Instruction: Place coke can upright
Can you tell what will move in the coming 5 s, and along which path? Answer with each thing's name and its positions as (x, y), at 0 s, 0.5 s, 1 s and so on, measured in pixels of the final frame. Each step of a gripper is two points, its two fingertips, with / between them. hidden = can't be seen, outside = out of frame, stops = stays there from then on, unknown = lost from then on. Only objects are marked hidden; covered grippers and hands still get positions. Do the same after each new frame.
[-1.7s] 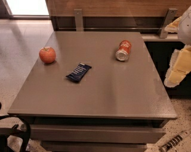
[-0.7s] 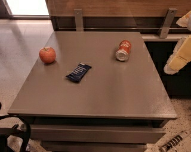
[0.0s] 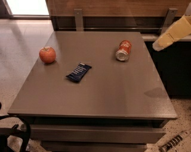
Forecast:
robot gripper with yellow fingers: (155, 47)/(184, 18) (143, 32)/(176, 19) (138, 25)/(173, 21) (137, 23)/(174, 23) (130, 23)/(169, 23) (121, 24)/(162, 23) (117, 28)/(158, 25) (116, 31)/(155, 28) (117, 33)/(156, 29) (116, 35)/(155, 31) (116, 38)/(155, 35)

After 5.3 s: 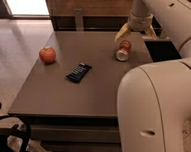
red coke can: (124, 51) (124, 51) (124, 51) (124, 51) (124, 51) (124, 51) (124, 51) (124, 50) (124, 50) (123, 49) (127, 45)
robot gripper with yellow fingers: (115, 41)/(156, 39) (109, 45)/(148, 44) (108, 45)/(146, 45) (107, 45)/(144, 46) (107, 45)/(143, 47) (107, 47)/(142, 49) (113, 50)/(134, 52) (116, 51)/(131, 52) (116, 51)/(131, 52) (116, 50)/(130, 51) (119, 45)/(134, 46)

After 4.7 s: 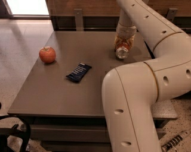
red coke can: (123, 48) (129, 43) (135, 38) (140, 33) (142, 27) (144, 20) (146, 16) (148, 17) (147, 17) (145, 17) (142, 17)
robot gripper with yellow fingers: (115, 50)/(130, 50) (121, 43)/(137, 44) (126, 36)/(143, 38) (130, 30)/(148, 31) (132, 22)/(149, 22) (133, 15)/(150, 14) (133, 9)/(150, 7) (135, 12)/(150, 7) (134, 14)/(149, 8) (133, 13)/(147, 7) (131, 13)/(144, 5)

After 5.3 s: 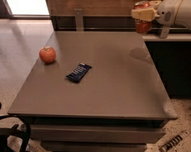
red coke can: (143, 17) (139, 21) (134, 26) (130, 31) (127, 33) (125, 36) (126, 41) (127, 44) (128, 45) stops
robot gripper with yellow fingers: (132, 14)/(144, 5) (129, 19)/(141, 9) (125, 23)/(136, 14) (121, 28)/(133, 19) (118, 30)/(130, 22) (117, 33)/(128, 25) (118, 38)/(129, 30) (119, 40)/(130, 33) (121, 42)/(131, 34) (121, 42)/(131, 34) (120, 44)/(131, 34)

